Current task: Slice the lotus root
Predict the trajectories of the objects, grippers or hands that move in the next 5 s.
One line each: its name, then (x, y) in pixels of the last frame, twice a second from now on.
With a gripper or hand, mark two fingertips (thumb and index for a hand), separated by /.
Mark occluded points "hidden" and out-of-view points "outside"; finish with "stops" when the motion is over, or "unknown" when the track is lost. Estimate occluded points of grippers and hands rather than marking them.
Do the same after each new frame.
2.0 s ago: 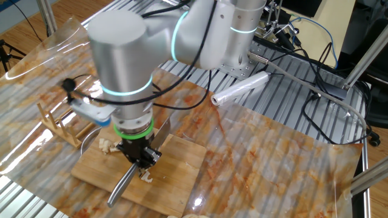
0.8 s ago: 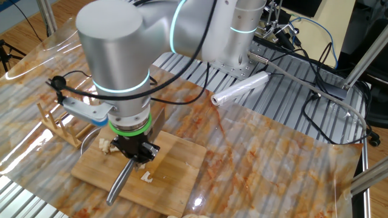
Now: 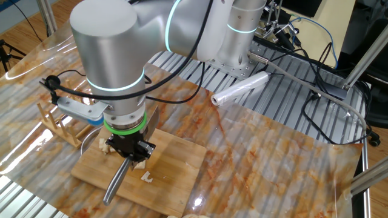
steel cleaver: (134, 151) (135, 155) (135, 159) (136, 159) (137, 158) (138, 159) (139, 160) (137, 156) (135, 152) (135, 155) (136, 159)
gripper: (135, 163)/(134, 163) (135, 168)/(134, 168) (136, 171)/(136, 171) (137, 168)/(137, 168) (137, 171)/(137, 171) (139, 171)/(138, 171) (138, 171)/(138, 171) (138, 169)/(138, 168) (137, 164)/(136, 164) (135, 165)/(134, 165) (135, 169)/(135, 168)

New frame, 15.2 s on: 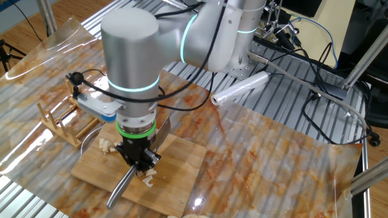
steel cleaver: (142, 159) (142, 158) (141, 156) (138, 155) (138, 155) (135, 156) stops
human hand: outside outside outside outside outside (125, 210)/(140, 184) (123, 197)/(137, 171) (129, 191)/(141, 167) (133, 193)/(150, 172) outside outside
gripper: (139, 173)/(139, 173) (140, 172)/(140, 172) (139, 170)/(138, 170) (136, 170)/(135, 170) (135, 172)/(134, 172) (134, 172)/(134, 172) (132, 170)/(131, 170) (131, 172)/(130, 171) (131, 171)/(130, 171) (132, 171)/(131, 171) (131, 174)/(131, 174)

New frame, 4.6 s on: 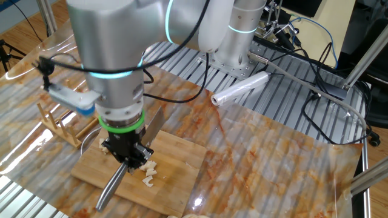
steel cleaver: (133, 155) (133, 159) (135, 159) (137, 155) (138, 153) (140, 151) (141, 153) (142, 157) (142, 157) (138, 154) (137, 157)
gripper: (132, 171)/(131, 171) (131, 174)/(131, 174) (134, 174)/(133, 174) (137, 167)/(136, 167) (136, 167)/(135, 167) (138, 167)/(138, 167) (139, 166)/(139, 166) (141, 173)/(141, 172) (141, 172)/(141, 172) (137, 170)/(137, 170) (135, 171)/(135, 171)

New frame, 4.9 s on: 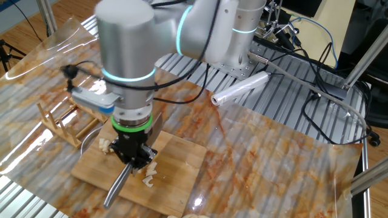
steel cleaver: (136, 156) (137, 162) (136, 165) (135, 162) (134, 160) (135, 162) (136, 163) (137, 161) (138, 158) (136, 157) (134, 156)
gripper: (135, 171)/(134, 171) (136, 179)/(136, 179) (134, 179)/(134, 179) (134, 176)/(133, 176) (133, 174)/(132, 174) (132, 174)/(132, 174) (135, 178)/(134, 177) (135, 175)/(135, 175) (135, 173)/(135, 173) stops

